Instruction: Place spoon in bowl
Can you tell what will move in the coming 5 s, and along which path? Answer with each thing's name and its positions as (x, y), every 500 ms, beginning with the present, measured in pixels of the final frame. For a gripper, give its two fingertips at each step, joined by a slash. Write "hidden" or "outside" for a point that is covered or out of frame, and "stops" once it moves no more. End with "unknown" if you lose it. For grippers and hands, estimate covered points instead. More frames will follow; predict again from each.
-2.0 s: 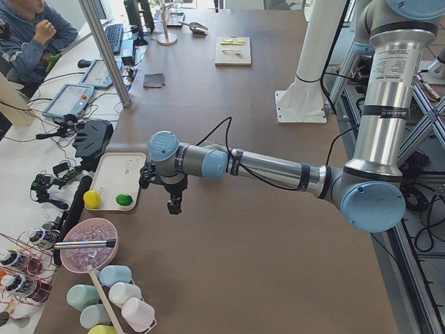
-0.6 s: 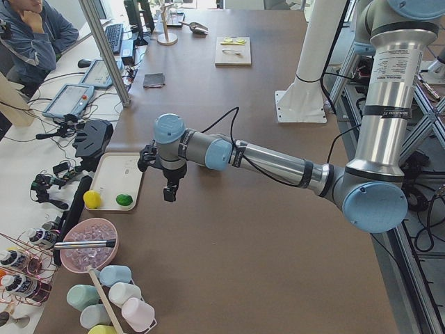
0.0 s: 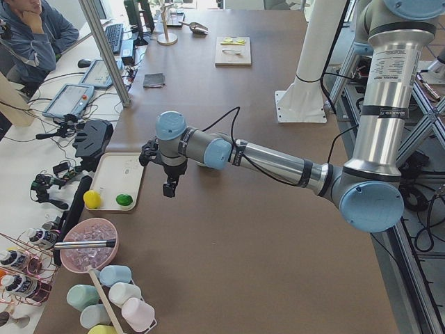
light green bowl: (204, 156) (204, 156) (204, 156) (204, 156) (204, 156) (204, 156) (204, 154) (205, 148) (209, 134) (214, 115) (219, 97)
robot's left gripper: (172, 194)/(182, 174) (174, 187)/(183, 168) (184, 174)/(190, 156) (195, 168)/(201, 154) (202, 170)/(208, 157) (202, 173)/(207, 161) (204, 170)/(207, 163) (204, 157)/(204, 156) (202, 126)/(202, 126) (214, 108)/(214, 107) (221, 103)/(221, 102)
robot's right gripper: (219, 9)/(218, 4) (219, 8)/(217, 4) (219, 12)/(217, 7) (217, 16)/(216, 12) (218, 18)/(217, 14) (219, 18)/(218, 14) (220, 19)/(218, 14) (219, 20)/(217, 16) (216, 31)/(217, 27) (223, 46)/(224, 41) (226, 50)/(227, 46)

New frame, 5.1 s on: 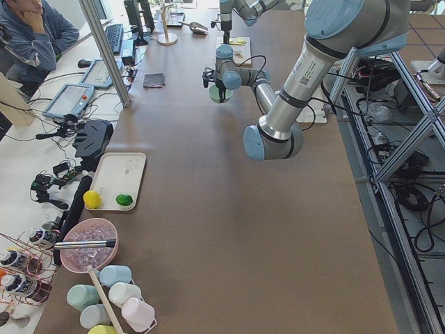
white spoon: (233, 52) (233, 52) (233, 52) (233, 52) (223, 55) (217, 68) (213, 84) (212, 93) (214, 95) (216, 97) (217, 97)
robot's left gripper: (221, 103)/(221, 102) (223, 104)/(223, 103) (223, 106)/(223, 104) (221, 105)/(220, 97) (211, 112)/(212, 98) (195, 132)/(200, 118) (190, 143)/(195, 128) (189, 145)/(194, 130) (184, 153)/(191, 138) (179, 177)/(188, 161) (184, 199)/(193, 180)
robot's right gripper: (226, 51)/(228, 46) (228, 52)/(229, 49) (229, 52)/(229, 51) (228, 52)/(229, 52) (217, 58)/(218, 57) (209, 78)/(210, 77) (207, 89)/(209, 87) (206, 84)/(212, 80) (210, 60)/(214, 56) (214, 39)/(215, 35) (216, 24)/(216, 19)

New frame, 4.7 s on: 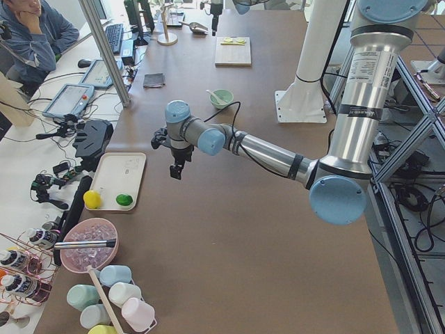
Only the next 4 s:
robot's left gripper: (180, 186)/(190, 169) (185, 201)/(195, 182) (185, 206)/(193, 186) (185, 208)/(193, 187) (187, 216)/(194, 195) (189, 218)/(197, 197) stops
robot's right gripper: (215, 32)/(216, 27) (217, 21)/(216, 16) (216, 18)/(215, 13) (214, 14)/(212, 9) (212, 10)/(211, 5) (213, 10)/(212, 5) stops

